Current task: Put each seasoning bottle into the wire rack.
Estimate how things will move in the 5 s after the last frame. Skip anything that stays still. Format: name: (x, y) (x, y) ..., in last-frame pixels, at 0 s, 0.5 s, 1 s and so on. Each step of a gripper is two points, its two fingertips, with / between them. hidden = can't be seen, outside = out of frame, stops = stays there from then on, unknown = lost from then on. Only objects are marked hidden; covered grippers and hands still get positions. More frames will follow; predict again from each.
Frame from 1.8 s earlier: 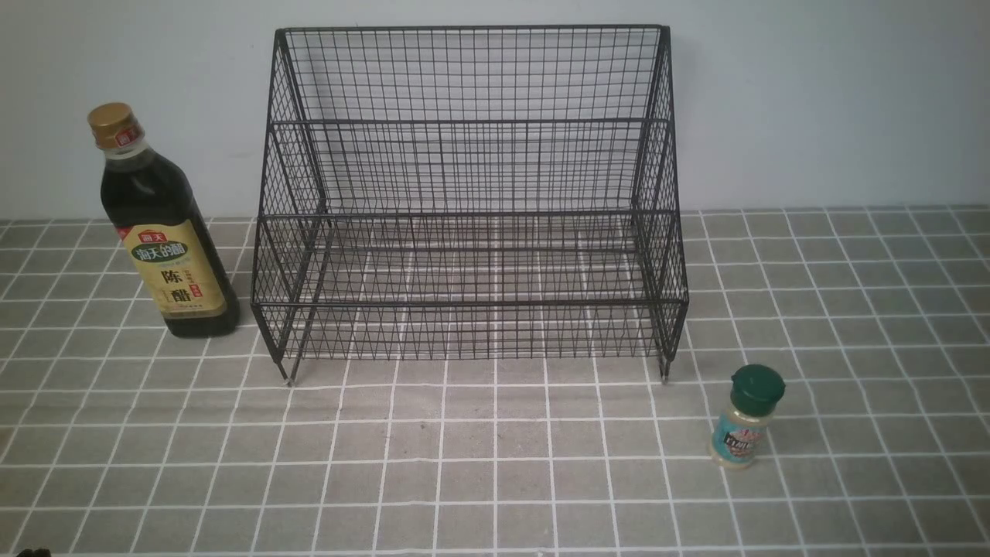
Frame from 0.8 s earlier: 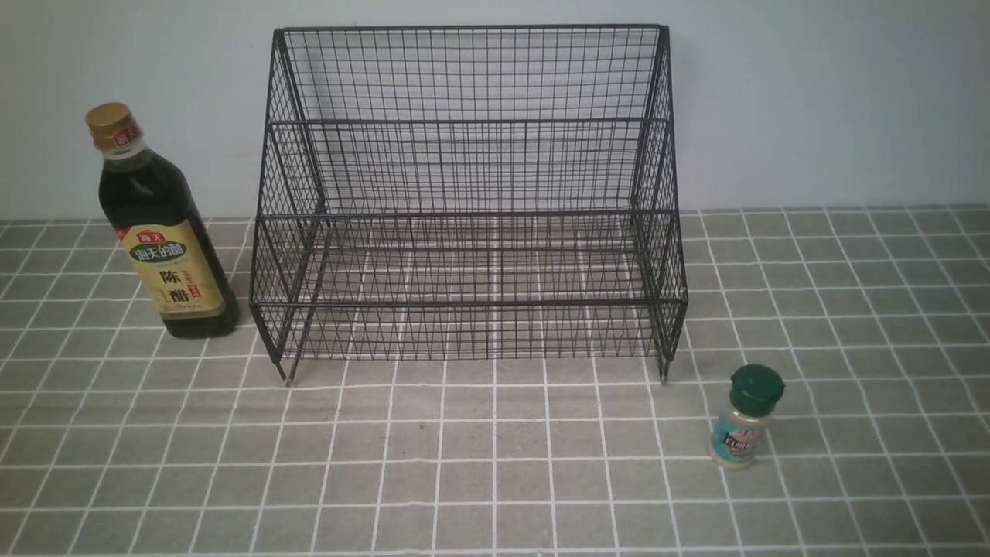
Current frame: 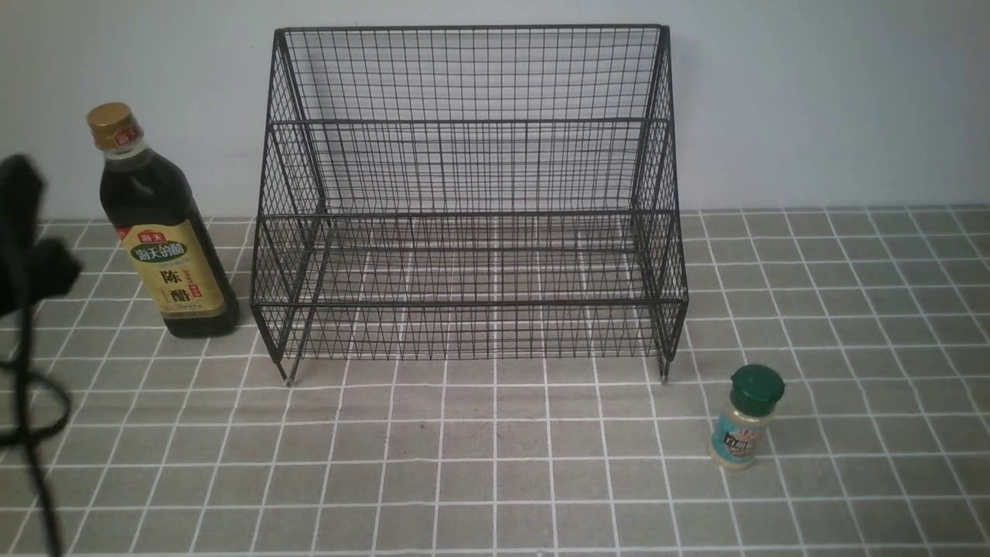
dark vinegar bottle with yellow label: (164, 229) (164, 229) (164, 229) (164, 230) (114, 154) (147, 86) (286, 100) (340, 148) (353, 159) (367, 170) (365, 170)
robot's left gripper: outside/(25, 170) (94, 138)/(178, 133) (97, 120)/(170, 112) (111, 128)/(150, 123) (58, 52)/(106, 50) outside outside (335, 59)/(372, 61) (328, 63)/(384, 66) (260, 25)/(332, 45) (144, 160)/(144, 160)

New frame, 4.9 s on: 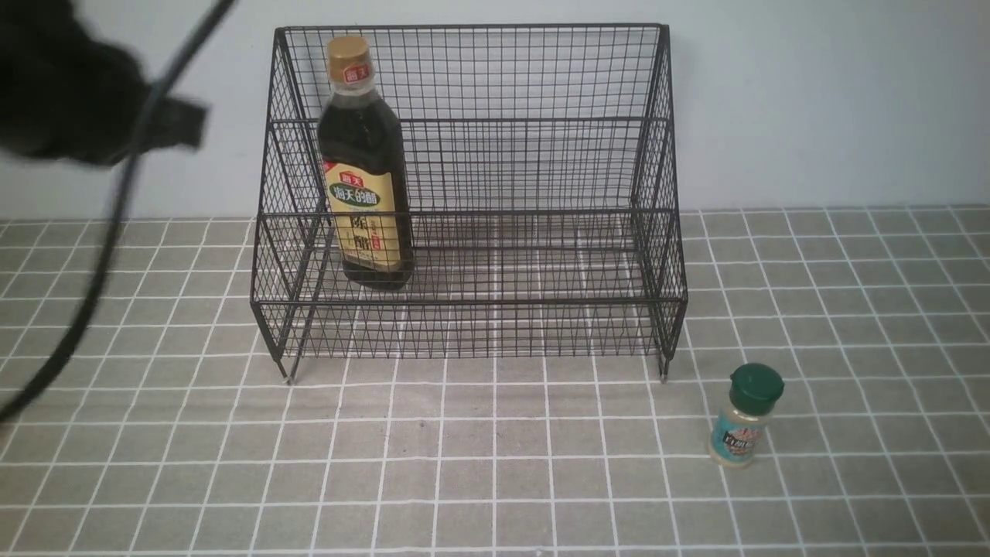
robot's left gripper: (168, 133)/(169, 133) (97, 376)/(98, 376) (256, 314)/(256, 314) (334, 220)/(334, 220) (350, 205)/(350, 205) (363, 197)/(363, 197) (372, 191)/(372, 191) (373, 196)/(373, 196) (296, 165)/(296, 165) (172, 327)/(172, 327) (71, 440)/(71, 440)

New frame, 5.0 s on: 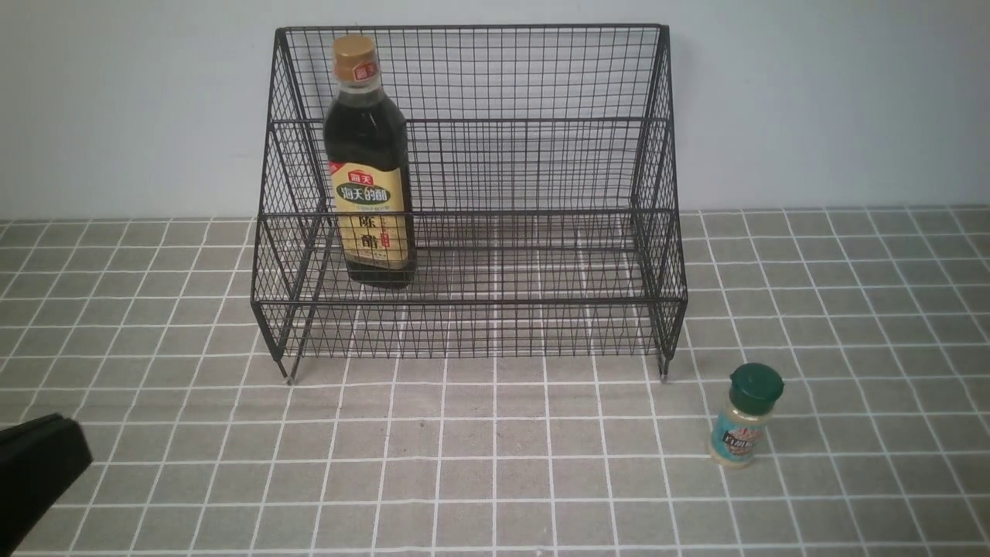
small shaker with green cap: (746, 416) (746, 416) (746, 416) (746, 416) (746, 416) (746, 416) (746, 416) (746, 416) (746, 416) (763, 374) (759, 323)
robot's left gripper: (71, 440)/(71, 440) (30, 434)/(30, 434) outside stops
robot's right gripper: outside outside outside outside outside outside outside (956, 373)/(960, 373) (750, 378)/(826, 361) (731, 406)/(770, 396) (763, 280)/(811, 270)

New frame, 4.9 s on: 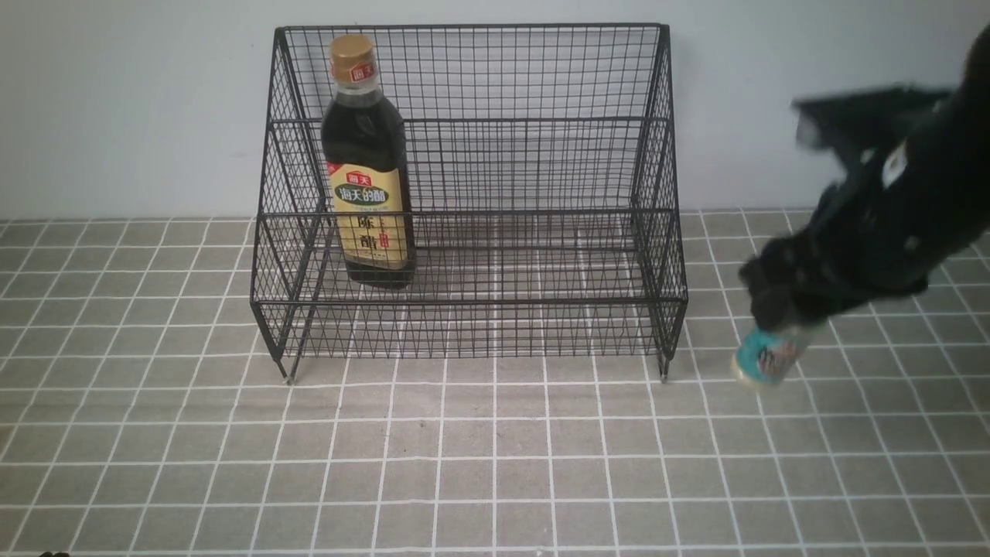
small shaker with green cap: (780, 333) (678, 285) (612, 270) (605, 290) stops
robot's right gripper: (766, 322)/(813, 311) (638, 200)/(682, 183) (588, 280)/(624, 264) (564, 265)/(626, 241) (660, 8)/outside outside outside outside outside stops

